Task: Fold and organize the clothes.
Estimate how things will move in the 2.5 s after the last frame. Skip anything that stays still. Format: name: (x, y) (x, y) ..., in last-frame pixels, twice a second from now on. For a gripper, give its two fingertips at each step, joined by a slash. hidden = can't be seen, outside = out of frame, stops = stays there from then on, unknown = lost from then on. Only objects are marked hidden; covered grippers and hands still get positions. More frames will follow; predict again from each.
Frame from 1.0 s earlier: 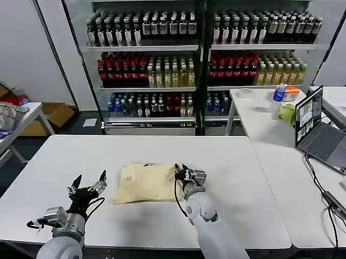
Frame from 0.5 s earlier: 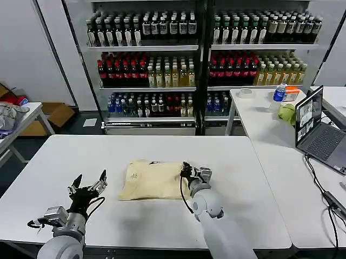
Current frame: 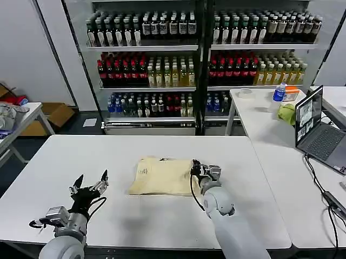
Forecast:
robot's left gripper: (86, 176)/(106, 172) (88, 175)/(108, 172) (93, 175)/(113, 173) (97, 176)/(117, 175) stops
robot's right gripper: (185, 159)/(200, 160) (194, 154)/(212, 152) (207, 166)/(227, 164) (216, 174)/(237, 172) (219, 177)/(241, 174) (222, 175)/(244, 173)

